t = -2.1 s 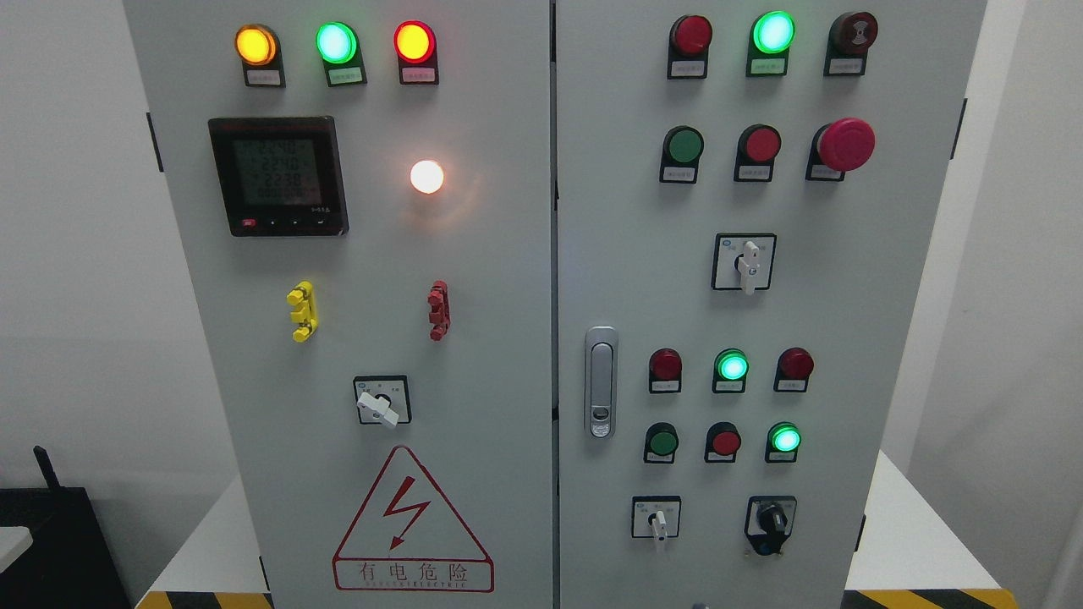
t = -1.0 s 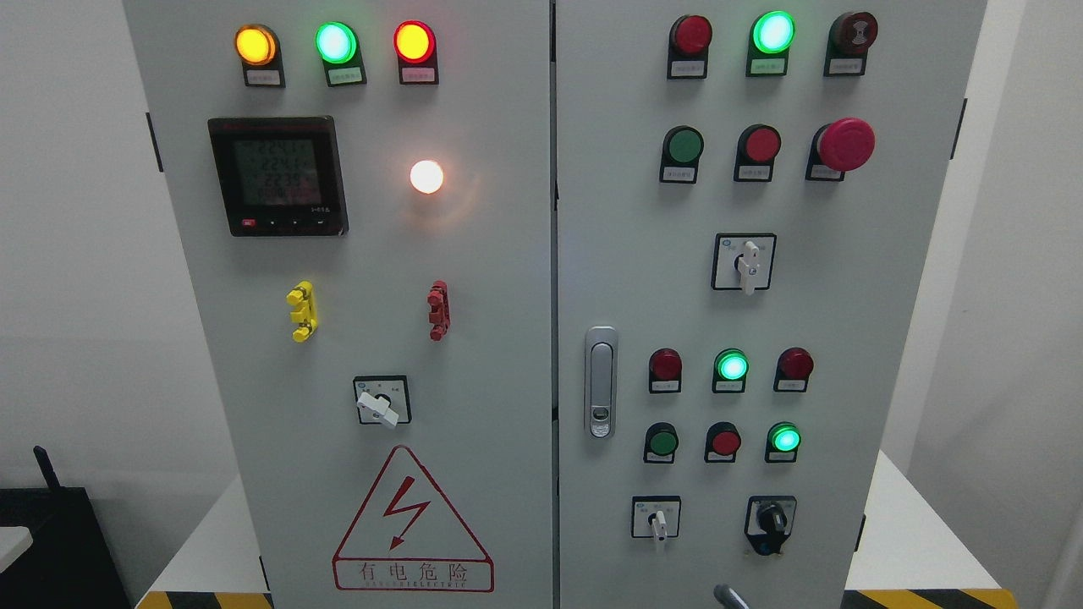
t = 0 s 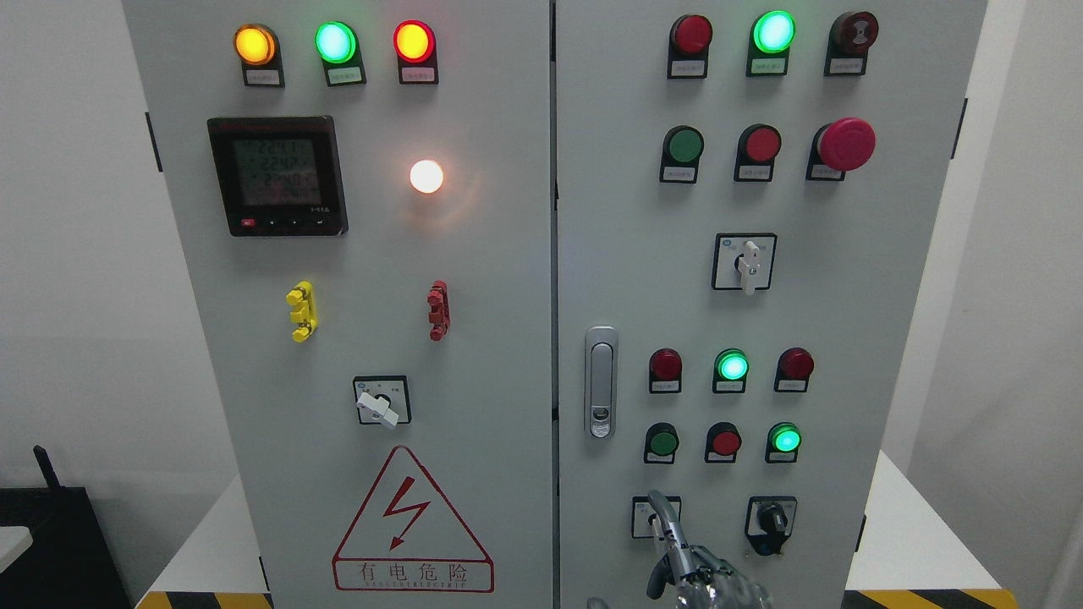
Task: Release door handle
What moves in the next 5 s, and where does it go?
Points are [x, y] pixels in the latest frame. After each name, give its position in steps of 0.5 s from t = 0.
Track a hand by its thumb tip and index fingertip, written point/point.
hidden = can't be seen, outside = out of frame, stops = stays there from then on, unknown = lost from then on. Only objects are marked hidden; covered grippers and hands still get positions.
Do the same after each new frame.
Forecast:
grey five-fingered robot hand: [594, 602]/[653, 494] [575, 567]/[622, 465] [567, 531]/[606, 433] [562, 524]/[602, 426] stops

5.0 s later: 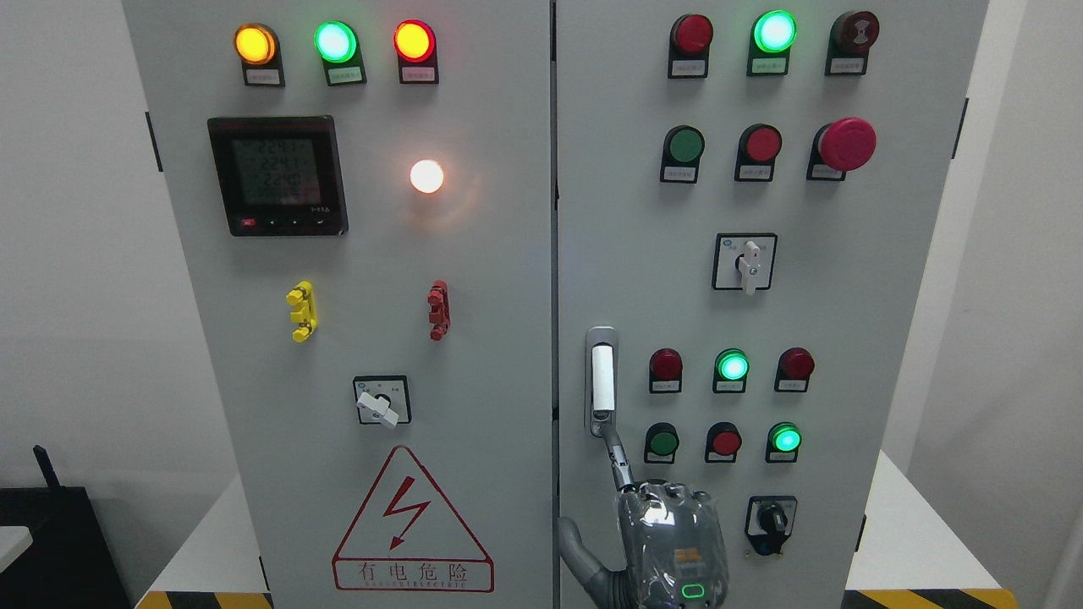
grey five-fingered robot hand: [565, 521]/[606, 425] [565, 529]/[604, 435] [571, 525]/[601, 452] [584, 519]/[616, 492] [591, 504]/[633, 519] [587, 475]/[640, 511] [579, 449]/[635, 486] [578, 431]/[636, 470] [581, 421]/[638, 462] [585, 417]/[639, 457] [585, 413]/[641, 454]

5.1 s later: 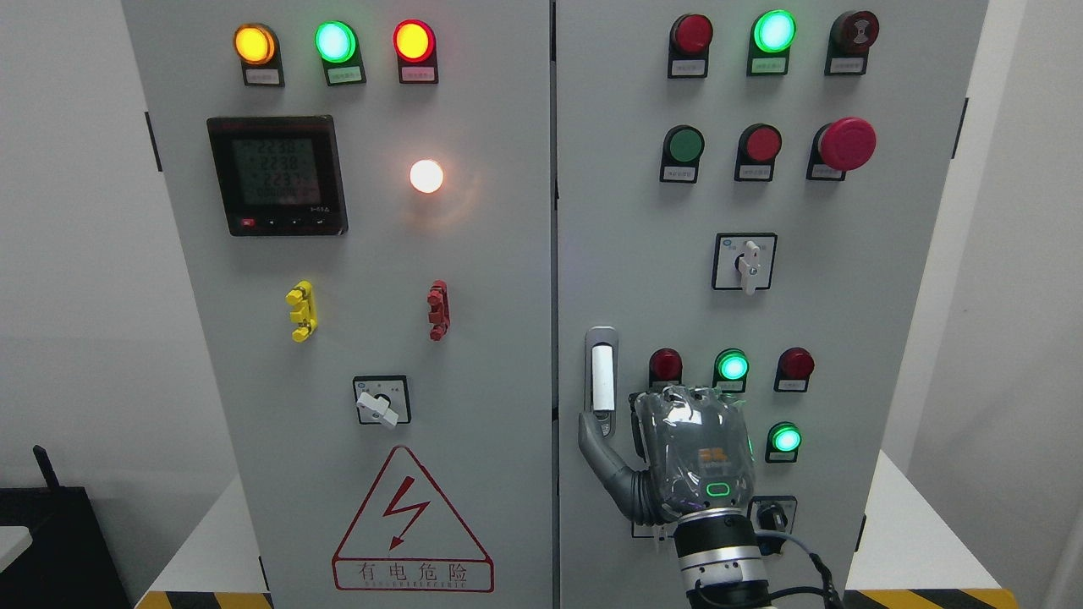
robot's right hand: [627, 439] [627, 438] [627, 433] [628, 434] [629, 430] [630, 431] [631, 431] [632, 428] [633, 429] [638, 429] [646, 427]

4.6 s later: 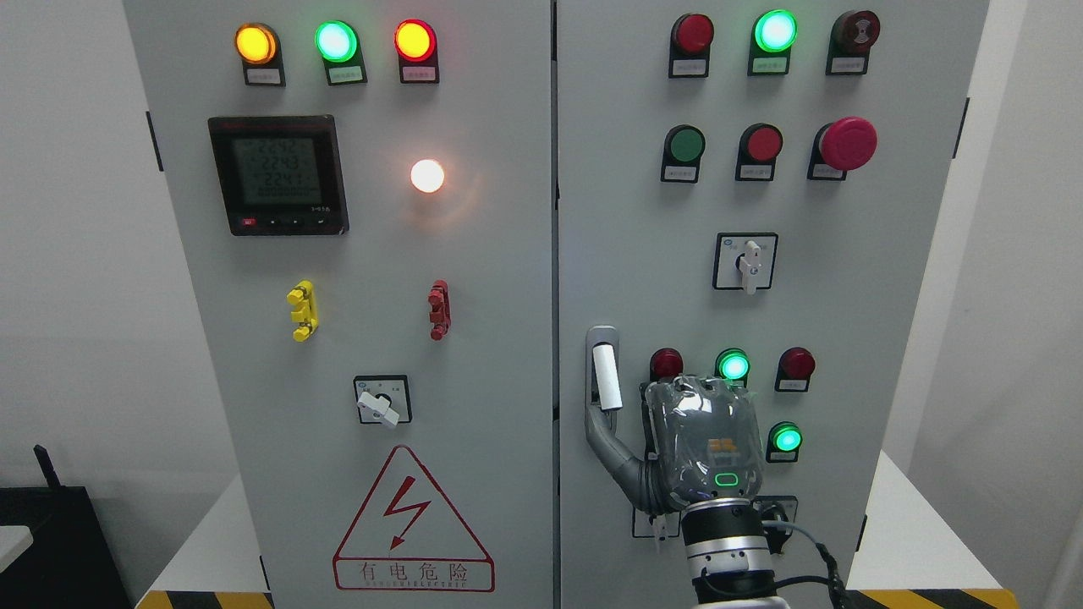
grey five-fingered robot hand: [592, 404]/[650, 445] [597, 403]/[655, 443] [607, 399]/[663, 440] [613, 399]/[668, 439] [618, 399]/[674, 439] [623, 399]/[679, 438] [631, 399]/[685, 436] [638, 394]/[690, 431] [639, 391]/[693, 427] [642, 387]/[695, 424] [643, 382]/[696, 419]

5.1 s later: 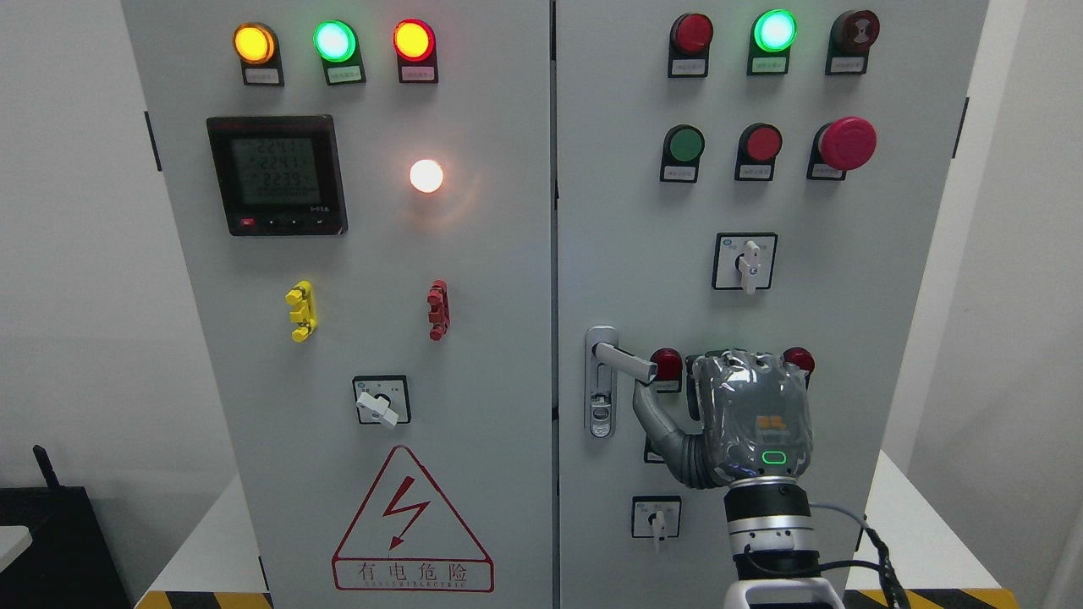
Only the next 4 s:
grey five-fingered robot hand: [643, 381]/[696, 418] [647, 377]/[698, 415] [648, 377]/[699, 416] [649, 384]/[700, 426] [646, 400]/[698, 440] [654, 430]/[703, 458] [682, 464]/[730, 460] [714, 485]/[731, 406] [723, 500]/[752, 396]

